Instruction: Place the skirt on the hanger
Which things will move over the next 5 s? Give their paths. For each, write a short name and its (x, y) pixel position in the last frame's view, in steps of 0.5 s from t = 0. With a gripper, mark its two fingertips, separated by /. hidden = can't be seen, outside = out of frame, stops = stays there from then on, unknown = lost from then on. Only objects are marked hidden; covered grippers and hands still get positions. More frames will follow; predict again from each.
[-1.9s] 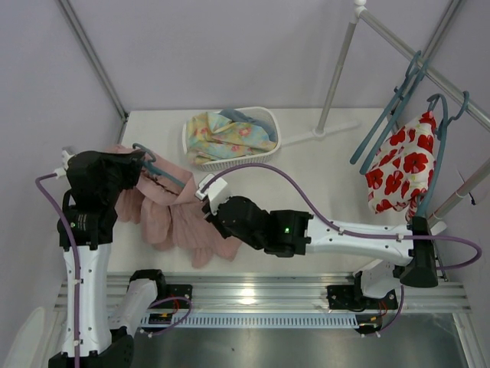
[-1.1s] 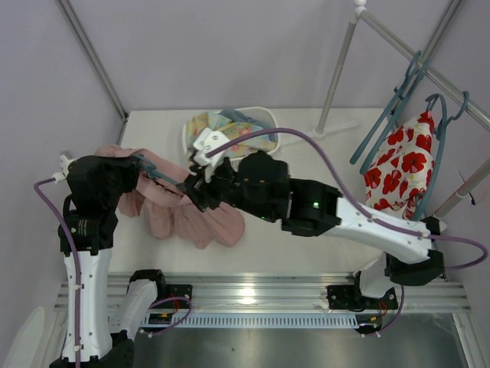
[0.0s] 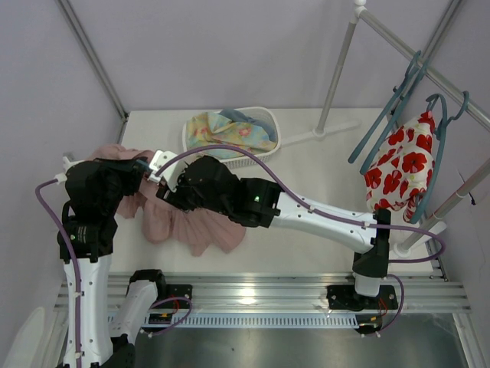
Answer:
pink skirt: (168, 200) (176, 203) (175, 204) (178, 204) (193, 204) (222, 197) (256, 180) (302, 161) (319, 147) (340, 116) (343, 119)
blue-grey hanger: (143, 166) (151, 168) (155, 169) (158, 169) (171, 166) (206, 152) (260, 121) (316, 98) (340, 86) (355, 50) (364, 55)
robot's left gripper: (144, 160)/(144, 158) (149, 159)/(149, 157) (150, 159)/(150, 157) (151, 159)/(151, 157) (151, 161)/(153, 146) (143, 161)/(154, 150) (148, 172)/(170, 168) (149, 181)/(172, 174) (152, 179)/(176, 173) (153, 179)/(176, 172) (148, 177)/(171, 169)
robot's right gripper: (167, 194)/(175, 179) (165, 190)/(171, 178) (174, 189)/(177, 183) (174, 182)/(175, 180) (184, 179)/(186, 177) (216, 168)/(219, 167) (258, 149)/(261, 149) (323, 110)/(326, 111) (336, 97)/(339, 98) (346, 65)/(349, 65) (348, 70)/(351, 71)

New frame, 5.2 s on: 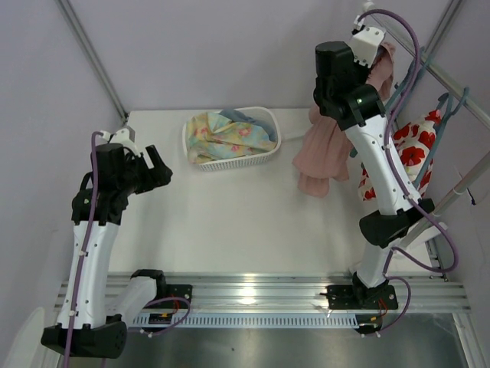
pink skirt: (342, 123) (350, 114) (357, 107) (359, 108) (354, 107) (350, 103) (349, 110) (344, 105) (350, 98) stops
blue-grey hanger: (367, 61) (375, 57) (382, 52) (385, 52) (377, 51) (371, 49) (369, 50) stops
robot's left gripper: (146, 179)/(170, 172) (149, 177)/(173, 170) (150, 175)/(173, 168) (152, 175)/(175, 168) (153, 176)/(176, 169) (155, 175)/(178, 169) (156, 175)/(179, 170) (162, 173)/(186, 171) (196, 174)/(219, 182) (191, 178)/(220, 184) (183, 181)/(210, 180)
robot's right gripper: (360, 76)/(362, 77) (367, 68)/(369, 69) (378, 60)/(381, 61) (381, 65)/(383, 66) (370, 60)/(372, 61) (348, 51)/(376, 63) (326, 39)/(361, 48) (281, 74)/(319, 69) (366, 105)/(403, 114) (342, 144)/(377, 147) (305, 189)/(329, 180)

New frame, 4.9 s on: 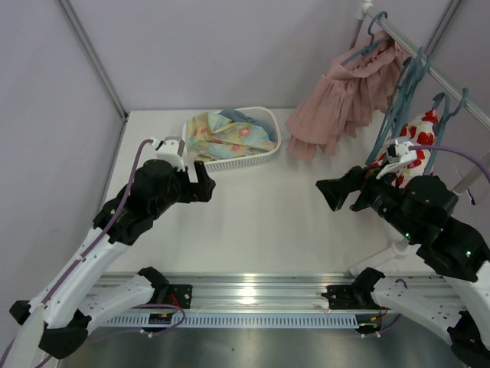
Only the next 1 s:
robot's left gripper: (185, 181)/(213, 182) (178, 194)/(203, 190) (176, 208)/(200, 205)
robot's right gripper: (317, 181)/(344, 174) (287, 223)/(307, 213) (288, 221)/(309, 212)

